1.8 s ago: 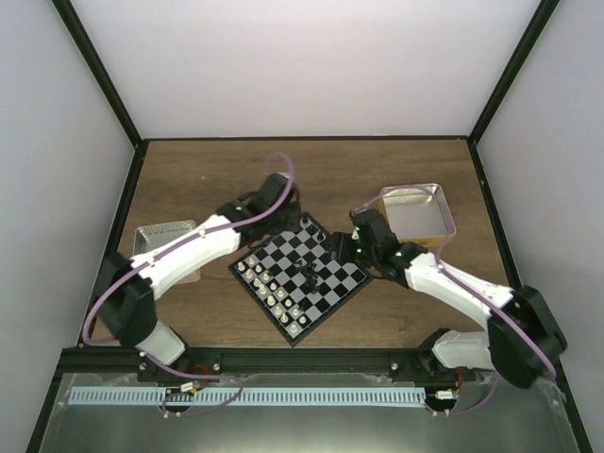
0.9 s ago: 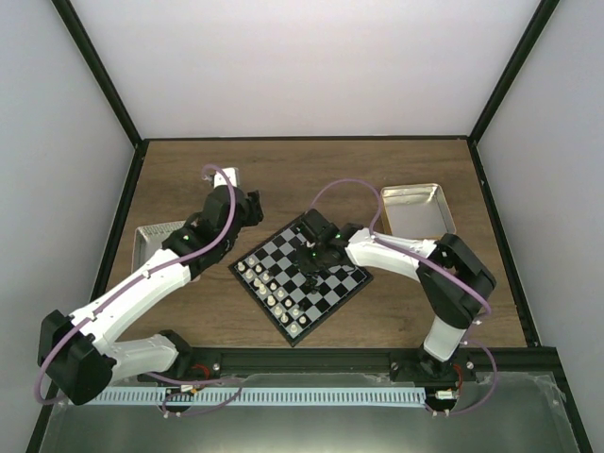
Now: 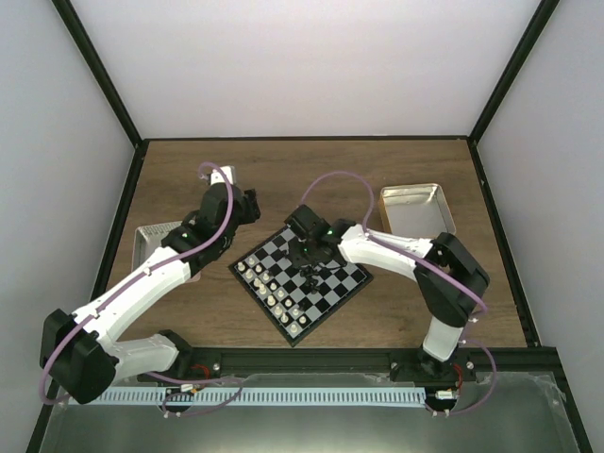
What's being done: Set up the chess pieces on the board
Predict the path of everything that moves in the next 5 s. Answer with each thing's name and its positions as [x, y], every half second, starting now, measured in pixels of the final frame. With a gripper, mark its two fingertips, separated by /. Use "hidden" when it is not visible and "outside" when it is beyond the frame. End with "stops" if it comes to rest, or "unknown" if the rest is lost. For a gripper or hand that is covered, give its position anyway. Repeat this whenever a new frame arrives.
left gripper: [255, 191]/[259, 215] [242, 192]/[249, 215] [237, 192]/[245, 215] [234, 192]/[243, 215] [233, 193]/[242, 216] [238, 197]/[245, 219] [253, 206]/[253, 227] [271, 218]/[265, 236] [270, 217]/[265, 236] [272, 220]/[269, 234] [273, 223]/[271, 232]
right gripper: [293, 259]/[301, 267] [282, 258]/[289, 265] [272, 260]/[279, 267] [271, 260]/[276, 266] [270, 257]/[275, 261] [272, 247]/[277, 251] [282, 225]/[285, 231] [275, 214]/[278, 220] [270, 215]/[272, 221] stops

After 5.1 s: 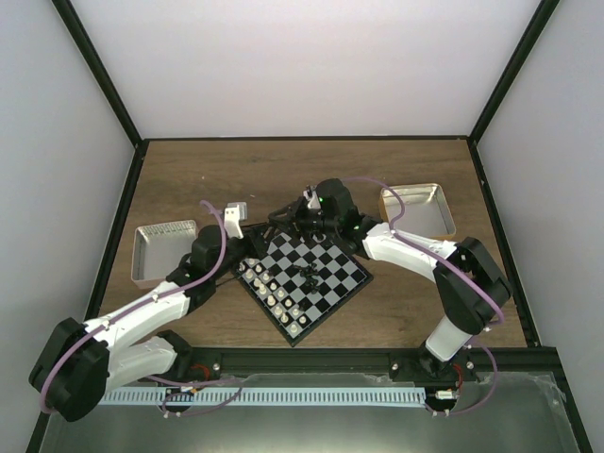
left gripper: [273, 225]/[271, 231] [276, 231]/[274, 238] [280, 238]/[278, 245] [284, 244]/[281, 249] [287, 248]/[282, 251] [287, 248]/[283, 251] [290, 250]/[285, 253] [293, 252]/[288, 254] [298, 245]/[293, 248] [303, 239]/[298, 242] [305, 239]/[301, 241]
right gripper: [269, 216]/[272, 224] [286, 209]/[293, 221] [306, 203]/[315, 219] [331, 218]/[337, 235] [344, 232]/[349, 250] [345, 233]/[349, 251] [346, 234]/[349, 252] [346, 235]/[349, 253] stops

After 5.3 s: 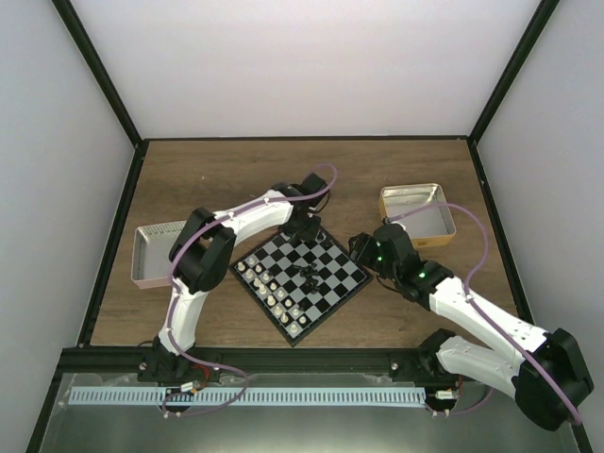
left gripper: [307, 239]/[302, 241] [305, 244]/[294, 246] [293, 257]/[281, 260] [288, 262]/[278, 266] [285, 267]/[276, 271] [287, 268]/[277, 271] [288, 268]/[279, 272] [291, 268]/[282, 272] [293, 268]/[284, 273] [293, 268]/[286, 273] [294, 269]/[289, 273]

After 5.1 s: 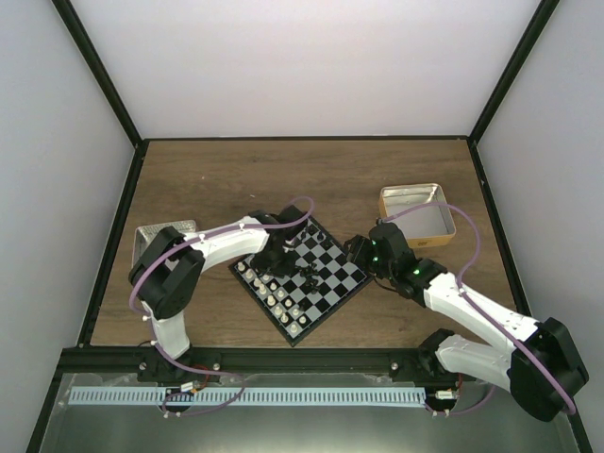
left gripper: [294, 269]/[290, 273] [295, 256]/[290, 259] [300, 242]/[296, 247] [308, 234]/[306, 241] [314, 234]/[313, 240] [302, 228]/[298, 243] [285, 221]/[277, 246] [276, 220]/[266, 252] [277, 223]/[268, 254] stops
right gripper: [345, 243]/[350, 260] [331, 233]/[335, 250] [320, 223]/[325, 240] [309, 226]/[315, 239] [305, 232]/[308, 240] [310, 233]/[313, 240] [316, 234]/[319, 242] [311, 245]/[315, 250] [308, 246]/[313, 252] [305, 245]/[310, 253] [303, 245]/[309, 255]

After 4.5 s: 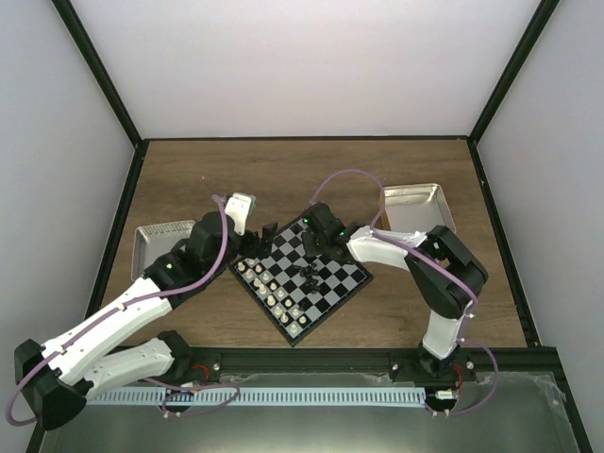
left gripper: [277, 223]/[268, 254] [278, 224]/[272, 253] [280, 224]/[277, 252] [269, 231]/[267, 257] [246, 230]/[248, 257] [230, 227]/[236, 254] [233, 228]/[238, 255] [236, 228]/[242, 255] [242, 228]/[247, 255] [265, 237]/[264, 262] [285, 243]/[281, 264]
right gripper: [305, 245]/[311, 253] [303, 245]/[309, 255] [301, 245]/[308, 256] [296, 257]/[304, 268] [293, 266]/[302, 275] [291, 268]/[301, 275] [291, 268]/[301, 274] [293, 269]/[302, 274] [294, 266]/[300, 270] [285, 242]/[290, 249] [285, 235]/[288, 242]

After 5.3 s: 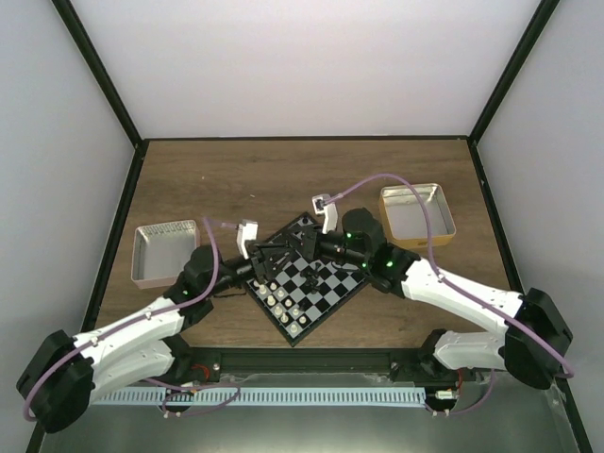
left gripper: [293, 243]/[289, 261] [293, 243]/[288, 260] [297, 243]/[294, 255] [305, 246]/[304, 254] [311, 248]/[308, 255] [312, 253]/[306, 260] [280, 231]/[273, 258] [259, 224]/[255, 259] [259, 226]/[255, 261] [262, 229]/[258, 262] [265, 231]/[261, 264]
right gripper: [288, 241]/[291, 248] [288, 241]/[291, 248] [290, 240]/[293, 248] [302, 237]/[304, 246] [303, 245]/[307, 253] [307, 238]/[311, 247] [322, 246]/[326, 254] [327, 255]/[332, 262] [325, 255]/[331, 262] [323, 248]/[329, 259] [321, 238]/[327, 255]

